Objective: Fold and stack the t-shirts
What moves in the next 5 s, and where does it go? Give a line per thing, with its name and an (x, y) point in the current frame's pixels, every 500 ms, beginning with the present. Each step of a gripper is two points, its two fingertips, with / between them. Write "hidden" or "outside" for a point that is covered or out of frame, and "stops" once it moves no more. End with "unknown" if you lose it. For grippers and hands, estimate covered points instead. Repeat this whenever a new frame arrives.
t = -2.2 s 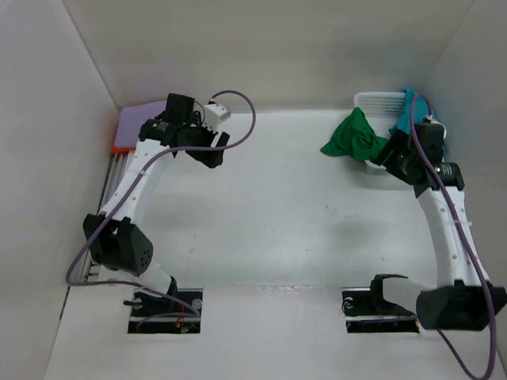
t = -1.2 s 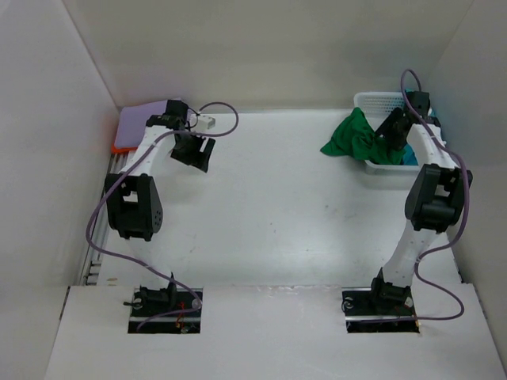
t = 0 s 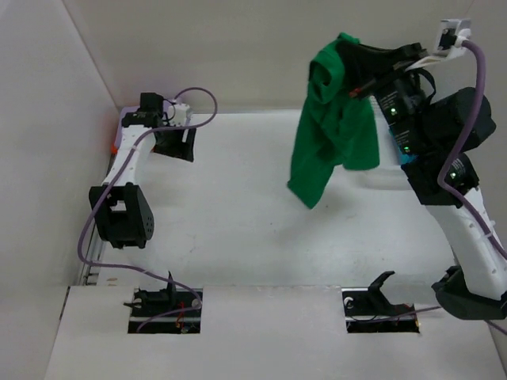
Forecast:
green t-shirt: (332, 125) (239, 171) (260, 197) (258, 201) (255, 203) (243, 176) (253, 152) (279, 149) (299, 140) (279, 157) (264, 169)
robot's left gripper: (175, 155)/(193, 159) (139, 147)/(160, 148) (170, 182)/(186, 189) (184, 203)/(197, 211) (192, 206)/(194, 207) (180, 169)/(182, 170) (143, 104)/(146, 106) (168, 169)/(170, 171) (110, 69)/(114, 71) (168, 98)/(171, 100) (160, 129)/(175, 143)
robot's right gripper: (343, 37)/(343, 37) (292, 81)/(293, 81) (308, 147)/(321, 149) (280, 169)/(294, 169) (278, 170)/(286, 170) (286, 156)/(286, 156) (354, 95)/(354, 95) (346, 156)/(346, 156) (396, 107)/(396, 107) (335, 100)/(335, 100) (331, 121)/(347, 126)

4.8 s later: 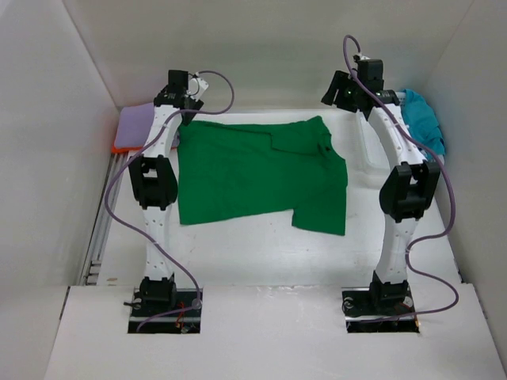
green t-shirt: (264, 169) (264, 169) (264, 169) (251, 159) (215, 132) (228, 134) (268, 147) (295, 172) (301, 216) (291, 219) (287, 219)
robot's left gripper: (168, 108)/(183, 119) (170, 179)/(181, 196) (179, 197)/(185, 211) (180, 186)/(181, 187) (146, 49)/(149, 51) (190, 122)/(192, 124) (268, 49)/(270, 52) (256, 51)/(258, 55) (209, 192)/(211, 194) (185, 198)/(187, 200) (185, 204)/(187, 205)
robot's right gripper: (323, 100)/(337, 104) (329, 180)/(346, 186) (326, 217)/(342, 222) (331, 196)/(331, 196) (388, 45)/(388, 45) (298, 173)/(307, 175) (322, 151)/(330, 156) (349, 151)/(358, 159) (312, 223)/(325, 229) (342, 245)/(355, 255) (341, 247)/(353, 257)

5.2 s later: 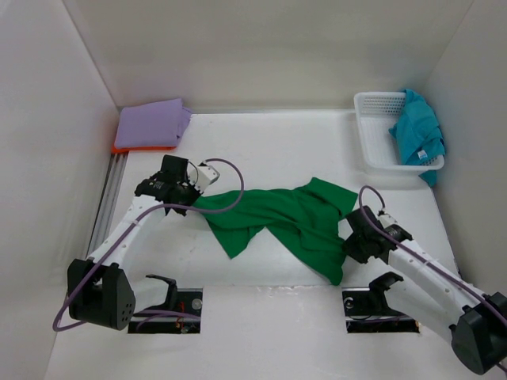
green t-shirt: (287, 219) (286, 209) (284, 127) (284, 131) (266, 180) (266, 179) (266, 173) (265, 171) (265, 171) (265, 171) (263, 184)
robot's left gripper: (185, 204)/(187, 206) (185, 202)/(187, 204) (175, 66)/(177, 68) (180, 156)/(182, 157) (176, 210)/(178, 212) (173, 196)/(176, 197) (170, 194)/(172, 195) (166, 198)/(171, 199) (162, 188)/(176, 200) (172, 198)/(179, 206) (161, 211)/(163, 213)
robot's right gripper: (345, 249)/(350, 253) (350, 225)/(350, 225) (388, 44)/(388, 44) (357, 159)/(357, 159) (336, 208)/(336, 208) (337, 176)/(337, 176) (332, 160)/(332, 160) (327, 157)/(329, 157) (335, 173)/(351, 178) (341, 205)/(344, 207) (343, 216)/(343, 216)

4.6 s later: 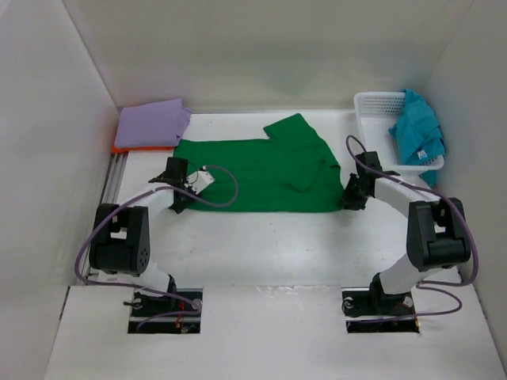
green t-shirt: (265, 171) (263, 186) (260, 201) stops
robot's left gripper: (172, 198)/(179, 206) (161, 211)/(163, 213) (141, 212)/(152, 226) (282, 186)/(283, 202) (307, 212)/(305, 225) (301, 218)/(300, 224) (296, 212)/(296, 216) (290, 204)/(291, 207) (280, 190)/(286, 202) (184, 140)/(198, 146) (163, 169)/(177, 171)
robot's right gripper: (341, 205)/(344, 207) (343, 216)/(343, 216) (347, 230)/(357, 236) (339, 219)/(342, 222) (346, 214)/(350, 220) (344, 221)/(349, 226) (337, 231)/(342, 235) (338, 234)/(343, 238) (340, 234)/(344, 238) (320, 150)/(330, 153) (298, 146)/(313, 148)

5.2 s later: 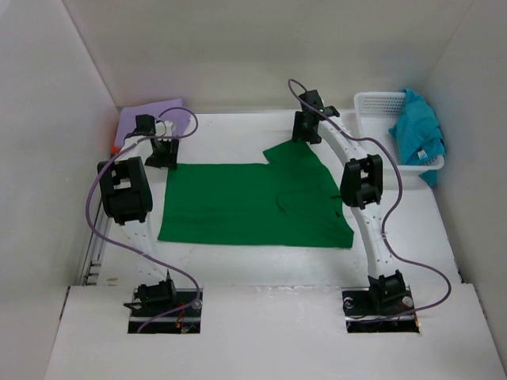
green t-shirt: (260, 202) (260, 202) (260, 202) (260, 202) (260, 202) (258, 213) (257, 223) stops
robot's left gripper: (161, 166)/(176, 168) (176, 163)/(179, 163) (161, 171)/(175, 172) (172, 213)/(181, 226) (175, 219)/(177, 224) (172, 239)/(173, 242) (158, 249)/(163, 265) (135, 166)/(153, 176) (154, 178)/(170, 179) (159, 173)/(175, 174) (165, 175)/(179, 175)
robot's right gripper: (297, 142)/(310, 143) (299, 145)/(301, 145) (321, 170)/(334, 174) (338, 233)/(352, 243) (342, 239)/(342, 239) (339, 254)/(339, 254) (343, 248)/(356, 256) (300, 147)/(319, 149) (298, 158)/(309, 159) (301, 165)/(301, 165) (302, 162)/(302, 162)

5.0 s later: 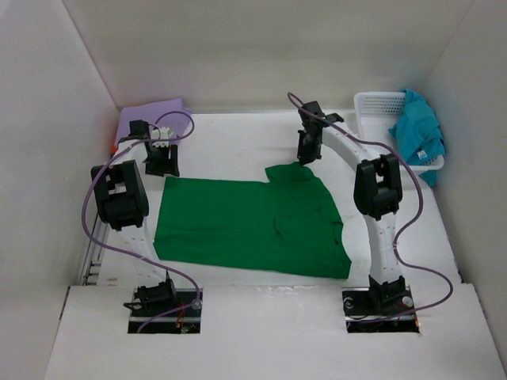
green t-shirt: (256, 224) (256, 225) (251, 230) (251, 236) (248, 233) (247, 233) (250, 237) stops
robot's left gripper: (165, 175)/(179, 175) (174, 182)/(176, 182) (164, 188)/(166, 190) (161, 206)/(163, 208) (166, 169)/(168, 171) (164, 186)/(166, 188) (165, 206)/(168, 209) (156, 205)/(164, 216) (176, 200)/(183, 213) (177, 207)/(184, 221) (173, 193)/(182, 208)
robot's right gripper: (302, 164)/(302, 164) (303, 171)/(303, 171) (317, 206)/(317, 206) (321, 231)/(321, 231) (318, 199)/(318, 199) (318, 219)/(318, 219) (321, 235)/(321, 235) (323, 233)/(328, 234) (295, 203)/(299, 204) (279, 212)/(282, 212) (277, 230)/(277, 230)

